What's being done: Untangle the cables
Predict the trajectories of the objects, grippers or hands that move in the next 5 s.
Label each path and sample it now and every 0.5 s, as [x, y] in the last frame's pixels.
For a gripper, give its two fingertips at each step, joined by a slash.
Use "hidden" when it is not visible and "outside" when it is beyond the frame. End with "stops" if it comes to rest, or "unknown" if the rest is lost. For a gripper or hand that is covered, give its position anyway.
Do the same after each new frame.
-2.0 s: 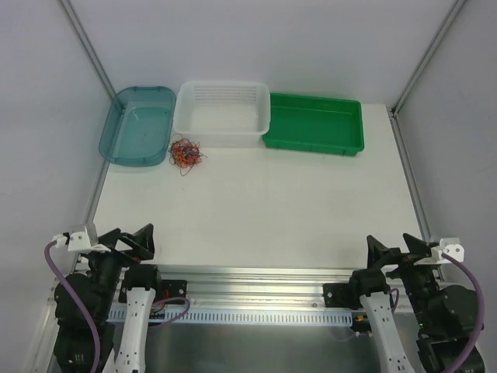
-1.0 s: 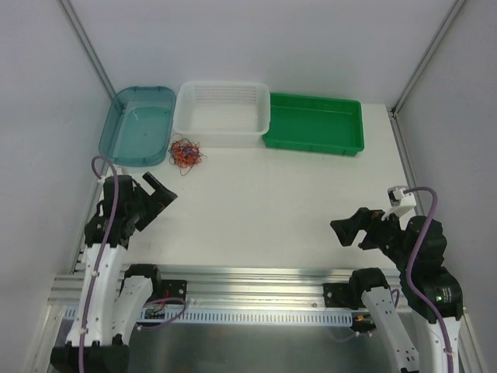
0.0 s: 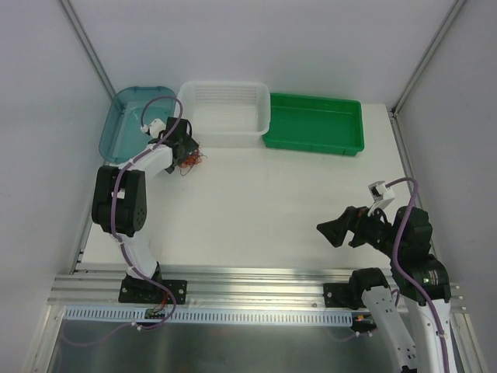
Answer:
tangled bundle of orange and dark cables: [186, 154] [191, 163] [213, 194] [239, 231] [246, 247] [243, 248] [243, 249] [244, 235] [223, 217] [210, 223] [226, 231]
thin black cable: [186, 154] [191, 163] [213, 194] [239, 231] [246, 247] [243, 248] [243, 249] [245, 235] [225, 217] [212, 224] [226, 232]
robot's left gripper: [174, 165]/[191, 149] [187, 166]/[188, 165] [217, 217]/[218, 217] [239, 247]/[240, 247] [238, 246]/[240, 247] [226, 247]/[236, 247] [226, 248]/[234, 247] [224, 234]/[224, 233] [215, 191]/[216, 191] [211, 207]/[212, 207] [221, 208]/[222, 208]
robot's right gripper: [318, 225]/[338, 220] [319, 225]/[339, 220] [316, 227]/[336, 226] [279, 236]/[299, 232] [258, 238]/[274, 236] [252, 239]/[261, 238] [248, 237]/[249, 237] [269, 213]/[269, 213] [312, 187]/[312, 187] [297, 220]/[306, 217] [240, 228]/[251, 223]

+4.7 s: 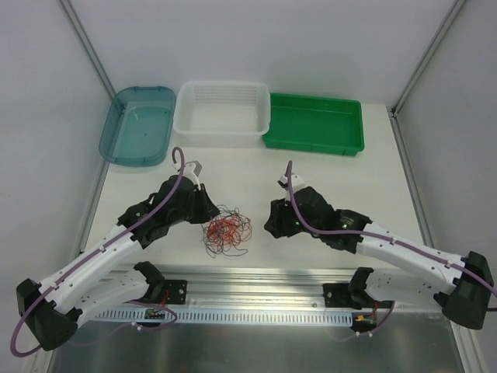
tangled bundle of orange and dark cables: [227, 231] [226, 232] [226, 234] [237, 239] [261, 235] [262, 230] [265, 228] [268, 226] [267, 222] [255, 217] [236, 228]
thin black cable: [227, 232] [226, 232] [227, 233] [237, 235] [261, 224] [262, 221] [264, 220] [268, 219] [270, 213] [265, 205] [248, 215]
robot's left gripper: [218, 210]/[219, 210] [224, 210]/[224, 210] [226, 210]/[226, 210] [212, 213]/[221, 211] [219, 221]/[235, 221] [236, 232]/[253, 230] [242, 233]/[255, 226] [250, 228]/[251, 228] [221, 207]/[222, 207] [176, 202]/[177, 201] [134, 210]/[134, 210]
robot's right gripper: [266, 226]/[276, 222] [228, 237]/[238, 228] [222, 233]/[227, 226] [246, 222]/[246, 222] [259, 193]/[259, 193] [262, 184]/[262, 184] [262, 193]/[262, 193] [265, 195]/[265, 195] [310, 178]/[310, 178] [346, 164]/[346, 164] [380, 165]/[380, 165]

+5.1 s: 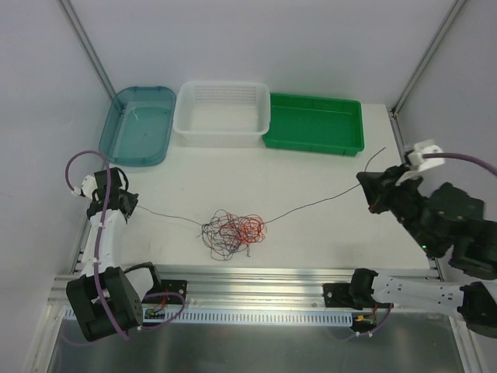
tangled bundle of orange and dark cables: [234, 233] [222, 223] [223, 224] [225, 224] [271, 199] [319, 192] [315, 203] [300, 210] [289, 213] [287, 213] [285, 214]
thin black cable: [245, 219] [233, 218] [232, 219] [231, 220] [249, 206] [268, 203] [272, 211] [279, 211] [283, 216] [281, 218] [277, 219]
robot's left gripper: [131, 205]/[132, 204] [155, 191]/[156, 191] [158, 193]/[158, 192] [156, 192]/[156, 192] [143, 199]/[144, 199] [135, 207]/[136, 207] [148, 205]/[149, 204] [184, 210]/[205, 206] [221, 205]/[237, 222] [244, 200]/[255, 214] [240, 207]/[240, 207]
robot's right gripper: [359, 172]/[359, 172] [290, 219]/[309, 212] [213, 224]/[232, 208] [207, 229]/[220, 219] [272, 202]/[272, 202] [350, 183]/[350, 183] [328, 186]/[328, 186] [301, 201]/[301, 201] [290, 202]/[290, 202] [284, 206]/[284, 206] [297, 205]/[299, 204]

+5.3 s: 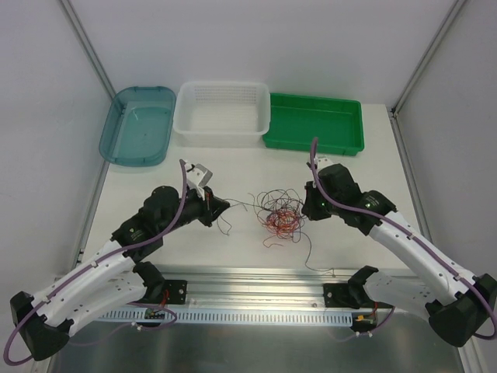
tangled bundle of orange and dark cables: [281, 216] [289, 213] [297, 220] [291, 222] [302, 210] [305, 204] [285, 211] [286, 211] [288, 211] [302, 201] [330, 184]
thin black cable: [274, 219] [262, 217] [251, 220] [248, 221] [240, 208] [236, 204] [237, 219] [237, 219] [237, 218] [237, 210] [236, 190]
robot's left gripper: [229, 202]/[229, 203] [198, 193]/[198, 193] [192, 194]/[193, 194] [190, 193]/[190, 193] [147, 176]/[148, 175] [105, 184]/[106, 183] [158, 196]/[159, 195] [166, 196]/[167, 196] [163, 195]/[164, 195] [158, 195]/[159, 195] [122, 193]/[122, 193]
robot's right gripper: [304, 210]/[304, 210] [319, 202]/[320, 202] [302, 210]/[321, 210] [281, 221]/[300, 219] [324, 206]/[324, 206] [378, 186]/[378, 186] [307, 206]/[322, 206] [256, 217]/[270, 213] [256, 218]/[268, 217] [275, 210]/[275, 210] [356, 171]/[356, 171]

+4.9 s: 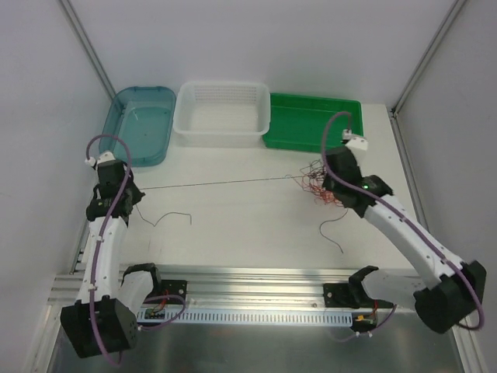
tangled bundle of orange and dark cables: [326, 183] [340, 186] [327, 191] [313, 199] [305, 205] [303, 207] [299, 209] [291, 213] [283, 215] [274, 214] [265, 214]
thin black cable: [237, 196] [235, 174] [234, 185] [230, 199] [232, 203] [231, 204] [229, 205] [227, 208] [222, 210] [215, 211] [209, 212]
robot's left gripper: [132, 194]/[133, 194] [109, 191]/[109, 190] [116, 202]/[116, 201] [164, 203]/[185, 192] [232, 195]/[250, 211] [260, 189]/[272, 204] [273, 202]/[273, 203] [262, 201]/[262, 202] [254, 196]/[254, 197] [242, 189]/[243, 190] [241, 193]/[242, 193]
robot's right gripper: [332, 179]/[332, 179] [383, 152]/[383, 152] [374, 138]/[374, 138] [307, 186]/[307, 186] [298, 187]/[298, 187] [294, 189]/[294, 189] [294, 195]/[294, 195] [292, 205]/[306, 205] [272, 218]/[288, 215] [267, 212]/[282, 202] [252, 203]/[263, 197]

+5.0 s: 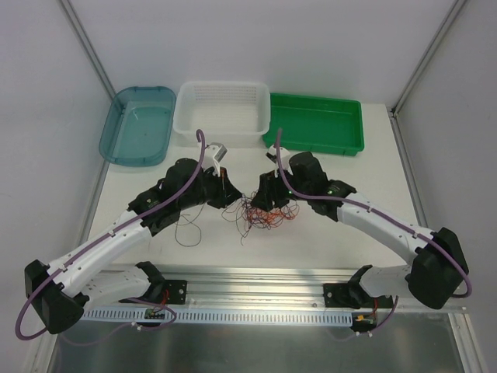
tangled bundle of orange and dark cables: [264, 214] [264, 214] [266, 216] [279, 226] [273, 233] [270, 231] [250, 214] [252, 218] [275, 214] [300, 209] [317, 206]
thin black cable: [208, 212] [209, 212] [212, 213] [220, 217] [218, 218] [217, 218] [203, 215] [203, 220] [193, 211] [182, 201] [175, 194]
robot's left gripper: [241, 193]/[242, 194] [241, 189]/[242, 189] [193, 174]/[194, 174] [204, 178]/[217, 177] [247, 196]/[258, 209] [252, 198]/[253, 198] [240, 181]/[240, 181] [244, 185]/[244, 185] [239, 186]/[239, 186] [176, 171]/[176, 170] [167, 172]/[168, 172]
robot's right gripper: [251, 203]/[262, 197] [245, 204]/[248, 202] [267, 206]/[267, 206] [279, 215]/[279, 215] [274, 220]/[274, 220] [277, 219]/[278, 218] [279, 220]/[286, 215] [233, 215]/[249, 207] [246, 199]/[246, 199] [297, 196]/[297, 196] [317, 190]/[317, 190]

